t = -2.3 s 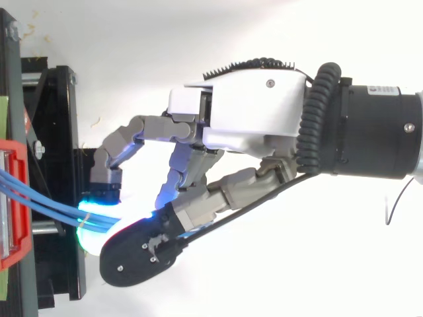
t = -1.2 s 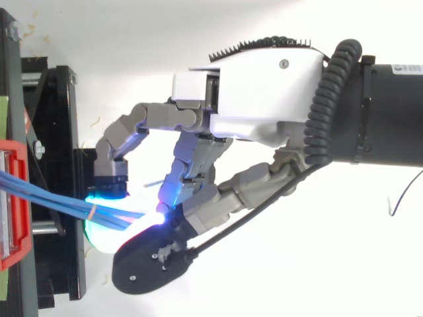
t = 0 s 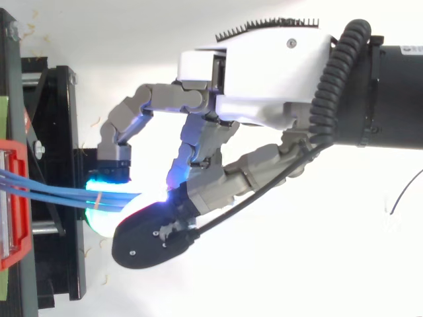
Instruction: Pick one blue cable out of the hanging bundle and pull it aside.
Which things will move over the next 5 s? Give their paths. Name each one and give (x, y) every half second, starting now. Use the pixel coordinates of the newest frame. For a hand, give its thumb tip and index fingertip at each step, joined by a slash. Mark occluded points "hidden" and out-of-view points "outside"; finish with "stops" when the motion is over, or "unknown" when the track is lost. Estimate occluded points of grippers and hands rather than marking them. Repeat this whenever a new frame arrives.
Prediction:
blue cable: (104, 201) (108, 193) (110, 192) stops
banded bundle of blue cables: (102, 202) (107, 194) (109, 194) stops
five-fingered robot hand: (116, 249)/(105, 233) (142, 240)/(120, 223) (142, 254)/(126, 223) (144, 242)/(128, 223) (139, 238)/(129, 223) (130, 233)/(125, 225) (126, 230)/(123, 225) (132, 238)/(128, 224) (157, 261)/(128, 225) (138, 241)/(127, 225) (143, 255)/(126, 226)

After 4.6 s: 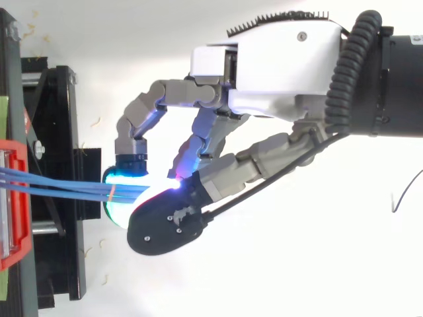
five-fingered robot hand: (132, 234)/(127, 225) (146, 260)/(126, 227) (133, 240)/(124, 228) (124, 225)/(123, 227) (120, 219)/(125, 224) (115, 212)/(127, 221) (130, 223)/(130, 221) (158, 245)/(134, 222) (161, 250)/(134, 223) (149, 245)/(131, 223) (136, 236)/(129, 221)

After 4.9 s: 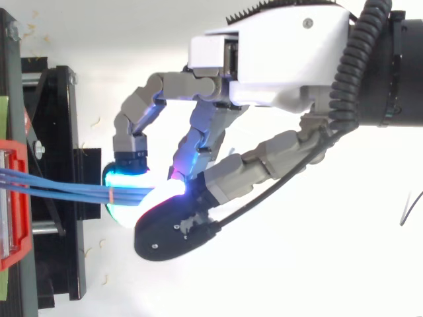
blue cable: (115, 192) (115, 182) (115, 177) (115, 179) (115, 180) (115, 181) (115, 182) (115, 181) (115, 179) stops
banded bundle of blue cables: (112, 196) (111, 187) (112, 183) (113, 185) (114, 188) (115, 190) (115, 192) (115, 191) (114, 190) stops
five-fingered robot hand: (139, 241)/(129, 223) (124, 217)/(127, 212) (121, 211)/(129, 207) (127, 216)/(132, 204) (132, 220)/(133, 202) (134, 223)/(133, 202) (135, 225)/(133, 202) (141, 228)/(132, 203) (162, 236)/(129, 203) (162, 238)/(126, 204) (139, 227)/(125, 204)

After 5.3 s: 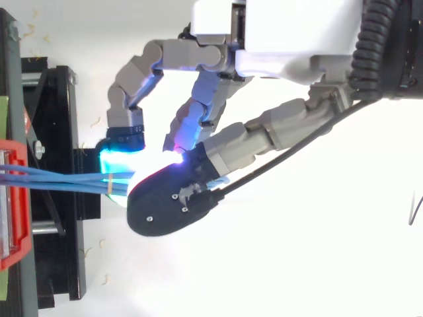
blue cable: (115, 176) (116, 179) (116, 179) (116, 180) (117, 180) (118, 183) (119, 185) (119, 186) (120, 187) (120, 188) (122, 191)
banded bundle of blue cables: (112, 188) (116, 189) (115, 190) (116, 190) (118, 189) (120, 192) (121, 195) (121, 197) (121, 199) (121, 201) (123, 203)
five-fingered robot hand: (132, 215)/(125, 203) (144, 226)/(130, 203) (180, 239)/(133, 203) (159, 228)/(133, 202) (137, 217)/(132, 201) (152, 230)/(142, 201) (157, 235)/(144, 202) (155, 235)/(141, 202) (153, 235)/(139, 203) (142, 229)/(135, 204) (150, 231)/(139, 208)

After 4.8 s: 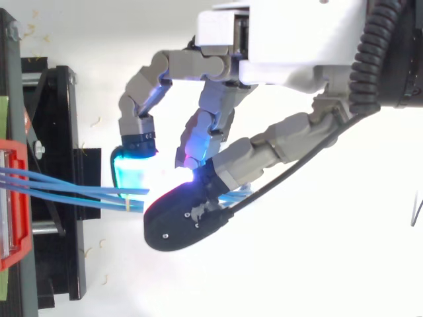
banded bundle of blue cables: (123, 203) (123, 203) (123, 205) (122, 208) (122, 207) (123, 206) (123, 206) (124, 205) (125, 204) (125, 207) (124, 212)
five-fingered robot hand: (148, 230)/(138, 208) (154, 231)/(141, 208) (168, 239)/(143, 209) (173, 245)/(139, 211) (157, 231)/(138, 210) (158, 225)/(135, 208) (169, 240)/(142, 208) (164, 237)/(145, 208) (159, 229)/(147, 208) (162, 226)/(149, 210) (165, 227)/(151, 214)

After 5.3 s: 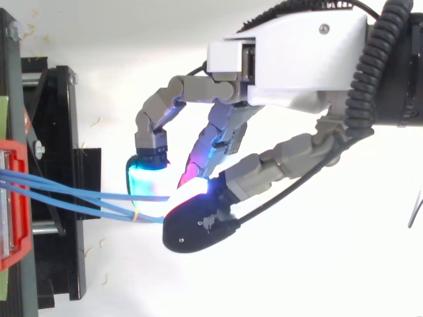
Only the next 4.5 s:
blue cable: (123, 197) (123, 198) (123, 201) (123, 203) (122, 202) (120, 204) (119, 207) (118, 211) (116, 217) (116, 216)
banded bundle of blue cables: (124, 214) (124, 216) (124, 220) (124, 220) (122, 219) (121, 220) (119, 221) (117, 223) stops
five-fingered robot hand: (166, 232)/(151, 217) (163, 239)/(148, 219) (159, 241)/(152, 223) (167, 245)/(158, 225) (164, 239)/(161, 225) (162, 235)/(161, 225) (161, 236)/(159, 226) (170, 251)/(157, 229) (185, 256)/(152, 235) (161, 252)/(155, 236)

